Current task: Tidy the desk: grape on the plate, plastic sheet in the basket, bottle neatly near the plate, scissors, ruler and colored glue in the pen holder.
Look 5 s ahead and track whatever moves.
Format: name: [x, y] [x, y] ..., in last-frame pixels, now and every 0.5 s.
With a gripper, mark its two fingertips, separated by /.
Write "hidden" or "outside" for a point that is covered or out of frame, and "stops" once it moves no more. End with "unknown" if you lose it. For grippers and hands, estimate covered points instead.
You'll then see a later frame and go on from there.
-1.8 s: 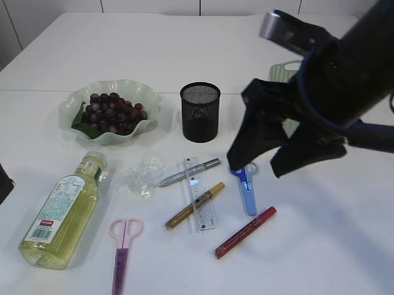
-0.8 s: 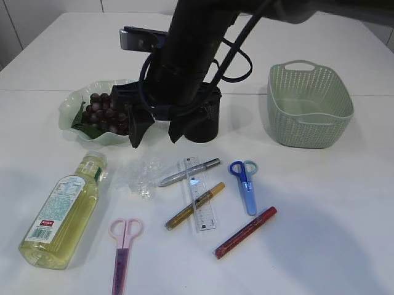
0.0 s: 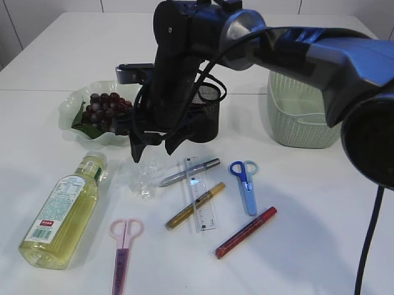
crumpled clear plastic sheet: [142, 177] [142, 177] [142, 177] [142, 177] [142, 177] [142, 178] [142, 179] [142, 179] [140, 178] [139, 176] [134, 170]
robot's right gripper: [134, 157]/[164, 150] [132, 158]/[162, 152] [135, 159]/[165, 153] [130, 157]/[165, 151] [129, 166]/[164, 161] [128, 171]/[162, 166] [127, 173]/[159, 169] [134, 181]/[152, 179] [134, 179]/[145, 177] [138, 180]/[141, 179] [133, 174]/[136, 174]

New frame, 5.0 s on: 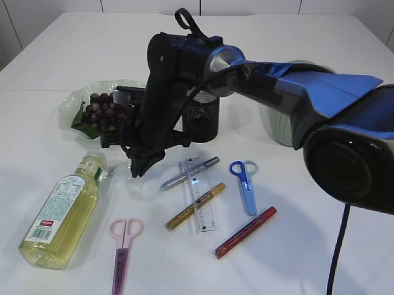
crumpled clear plastic sheet: [134, 170] [129, 156] [145, 117] [180, 83] [240, 57] [294, 36] [313, 46] [309, 57] [314, 115] stops
robot's right gripper: [133, 174]/[136, 174] [126, 158]/[129, 158] [139, 116]/[141, 116] [178, 76]/[180, 76] [252, 43]/[254, 43] [300, 37]/[302, 37] [322, 45]/[324, 45] [314, 55]/[323, 56] [302, 55]/[328, 57] [303, 28]/[330, 31] [330, 28]/[362, 29]

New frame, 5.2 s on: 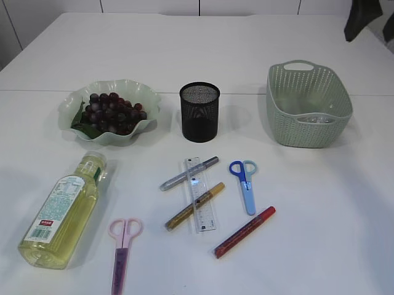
robot's left gripper: outside outside outside/[19, 200] [15, 149]/[49, 153] [9, 157]/[41, 162] [16, 163]/[59, 168] [35, 175]/[77, 180] [50, 176]/[88, 180] [57, 180]/[94, 183] [54, 194]/[91, 197] [56, 197]/[92, 200]
robot's right gripper: [352, 34]/[386, 34] outside outside outside outside outside outside outside outside outside outside

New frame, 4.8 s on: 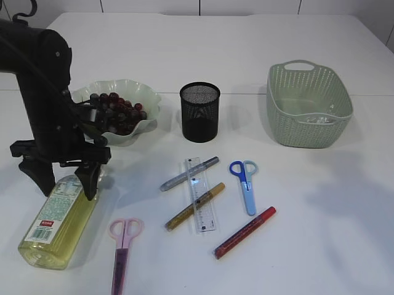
bottle of yellow liquid: [63, 213] [63, 213] [63, 212] [59, 218] [51, 223] [37, 171] [26, 131] [25, 123] [25, 120] [28, 114] [38, 128]
robot's left gripper: [56, 194]/[92, 197] [58, 205]/[93, 209] [63, 206]/[90, 209] [63, 208]/[89, 211] [54, 214]/[81, 217] [37, 170]/[68, 169] [16, 118]/[48, 116] [9, 120]/[39, 120] [14, 120]/[42, 121] [19, 114]/[46, 115] [35, 127]/[61, 128]

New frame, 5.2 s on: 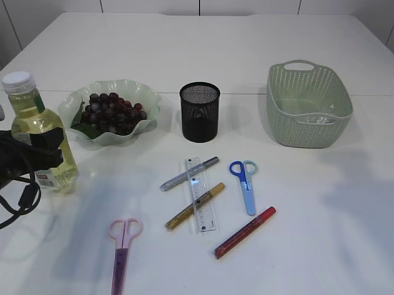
bottle of yellow liquid: [42, 135] [53, 131] [59, 131] [62, 131] [66, 132] stops
robot's left gripper: [38, 132]/[63, 134] [50, 127]/[74, 128] [56, 129]/[80, 131] [59, 129]/[82, 131] [62, 129]/[91, 133] [59, 126]/[90, 130] [48, 101]/[81, 105] [27, 63]/[63, 67] [7, 54]/[42, 57] outside/[4, 73] outside

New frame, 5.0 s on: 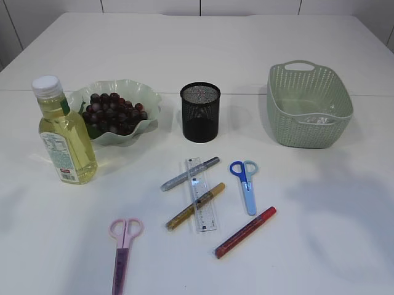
robot's right gripper: outside [366, 114]/outside [296, 141]/[333, 144] [259, 151]/[292, 152] [247, 169]/[278, 169] [240, 170]/[269, 171] [233, 181]/[262, 182] [230, 177]/[258, 178] [232, 185]/[260, 185] [233, 191]/[261, 191] [234, 194]/[261, 194]

